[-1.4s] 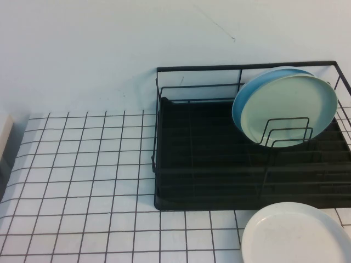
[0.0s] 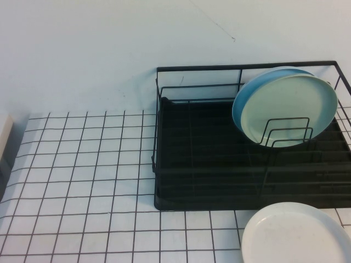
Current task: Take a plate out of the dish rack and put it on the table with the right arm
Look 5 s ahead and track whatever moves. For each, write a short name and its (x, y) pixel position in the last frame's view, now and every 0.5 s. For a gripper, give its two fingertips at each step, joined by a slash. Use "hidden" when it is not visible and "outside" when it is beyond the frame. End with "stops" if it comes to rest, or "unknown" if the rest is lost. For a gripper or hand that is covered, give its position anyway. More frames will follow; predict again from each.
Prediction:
pale green plate: (289, 111) (289, 111) (289, 111) (289, 111) (289, 111) (289, 111) (289, 111) (289, 111) (289, 111) (289, 111) (291, 98)
right gripper: outside outside outside outside outside outside outside outside outside (324, 110)/(332, 95) (330, 100)/(338, 87)

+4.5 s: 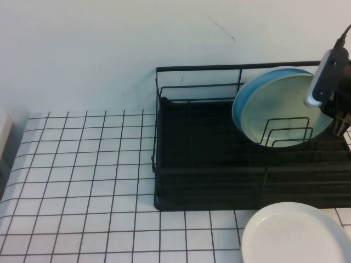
pale green plate: (289, 111) (291, 98) (293, 86) (295, 74) (296, 149) (297, 225) (297, 240) stops
right gripper: (324, 110)/(332, 95) (330, 100)/(338, 87) (337, 91)/(344, 79) (343, 81)/(350, 71) outside outside outside outside outside outside outside

